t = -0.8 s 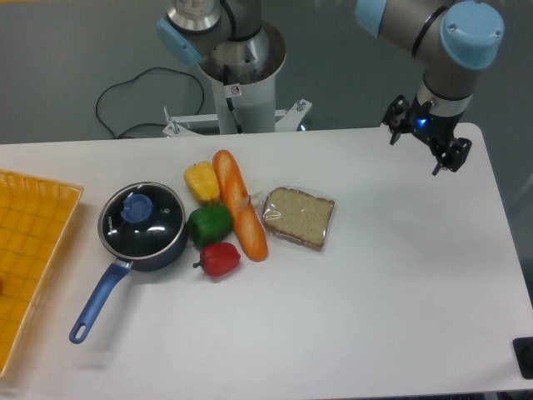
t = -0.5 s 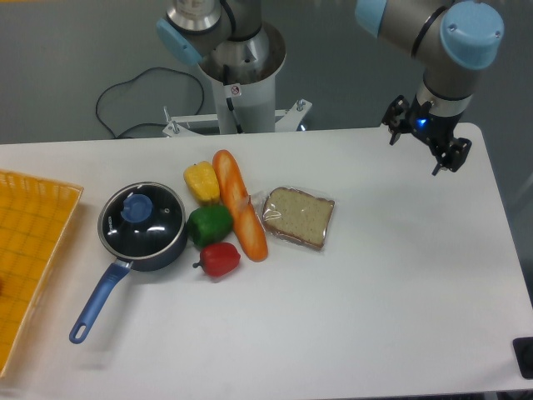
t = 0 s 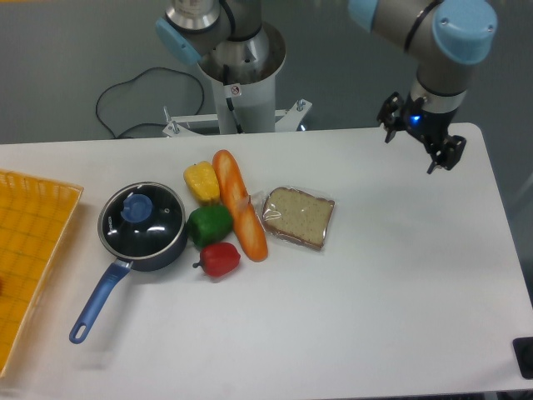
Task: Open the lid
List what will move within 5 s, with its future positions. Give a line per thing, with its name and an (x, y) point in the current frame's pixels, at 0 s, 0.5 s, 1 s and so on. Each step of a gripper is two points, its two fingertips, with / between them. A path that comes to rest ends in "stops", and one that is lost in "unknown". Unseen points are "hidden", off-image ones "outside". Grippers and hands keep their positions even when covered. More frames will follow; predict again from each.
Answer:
gripper: (435, 167)/(395, 140) (402, 174)/(365, 144) (380, 165)/(344, 138) (349, 168)/(315, 140) (309, 170)/(269, 148) (267, 175)/(226, 156) (223, 180)/(182, 163) (201, 187)/(161, 170) (183, 199)/(143, 183) (172, 204)/(133, 187) (164, 206)/(125, 191)

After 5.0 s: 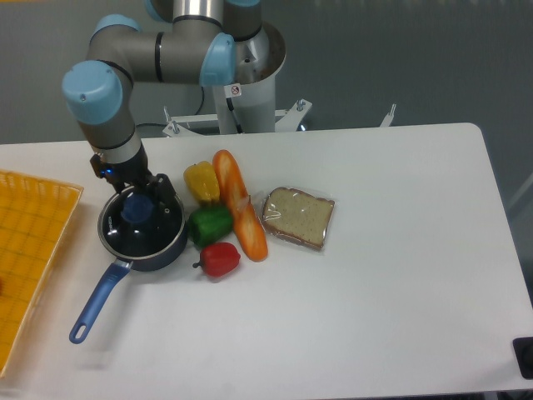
glass pot lid with blue knob: (142, 220) (142, 220) (142, 220) (142, 220) (142, 220) (140, 219) (138, 221) (139, 223) (150, 226) (175, 231) (198, 235)
gripper: (164, 206)/(125, 191) (156, 212)/(117, 197) (156, 215)/(117, 200) (157, 218)/(118, 203) (156, 218)/(119, 204) (152, 218)/(124, 207) (150, 219)/(125, 209) (149, 222)/(124, 213) (158, 224)/(133, 214) (187, 227)/(161, 216) (216, 234)/(190, 223)

